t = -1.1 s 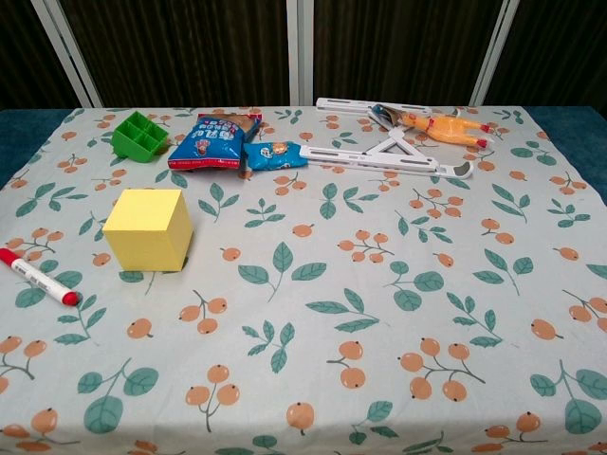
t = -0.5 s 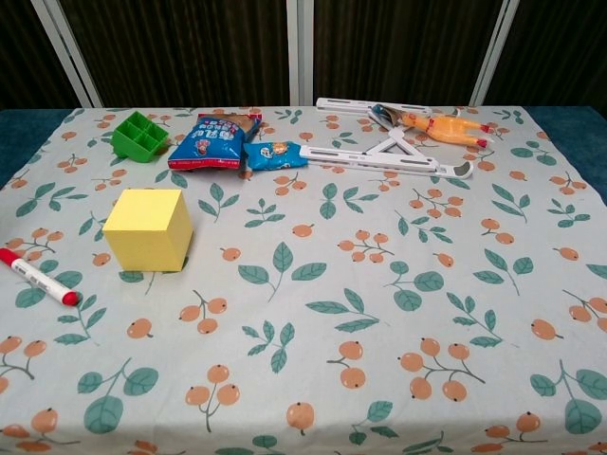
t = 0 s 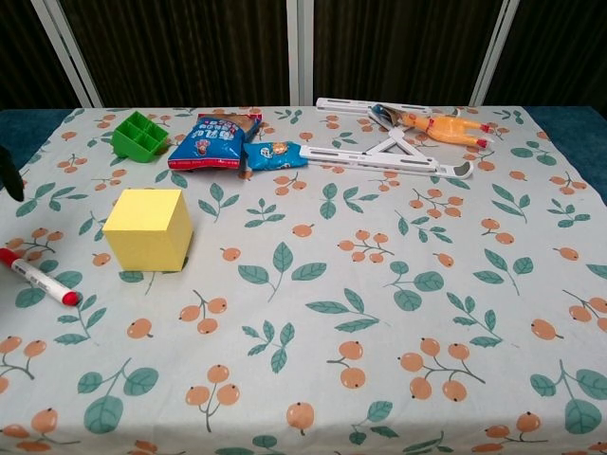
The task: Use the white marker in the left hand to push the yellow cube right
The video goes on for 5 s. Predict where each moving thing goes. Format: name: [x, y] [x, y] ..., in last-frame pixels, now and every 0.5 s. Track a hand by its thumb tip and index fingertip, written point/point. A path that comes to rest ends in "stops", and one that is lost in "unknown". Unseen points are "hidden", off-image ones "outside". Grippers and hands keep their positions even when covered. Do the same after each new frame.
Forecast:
white marker with red cap: [37, 276] [37, 276] [37, 276] [36, 277] [33, 269] [37, 239] [93, 228] [153, 224] [207, 226] [254, 228] [285, 225]
yellow cube: [149, 229] [149, 229] [149, 229] [149, 229] [149, 229] [149, 229] [173, 229] [232, 229] [290, 234] [342, 238] [379, 243]
left five-fingered robot hand: [0, 261]/[21, 199] [29, 284]/[71, 245] [20, 287]/[44, 264] [27, 283]/[27, 266] [22, 277]/[9, 259] [26, 250]/[12, 232] [86, 238]/[73, 220] [145, 232]/[133, 215] [198, 234]/[186, 217] [246, 237]/[235, 218] [278, 233]/[266, 214]

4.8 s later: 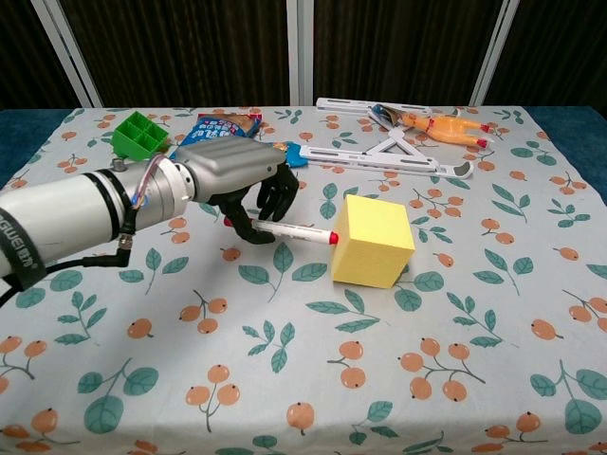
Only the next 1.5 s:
white marker with red cap: [281, 230] [290, 218] [138, 215] [116, 237]
yellow cube: [372, 241] [389, 247] stops
left five-fingered robot hand: [274, 238]/[263, 219] [284, 227]/[271, 208] [132, 224]/[120, 206] [74, 228]/[109, 177]

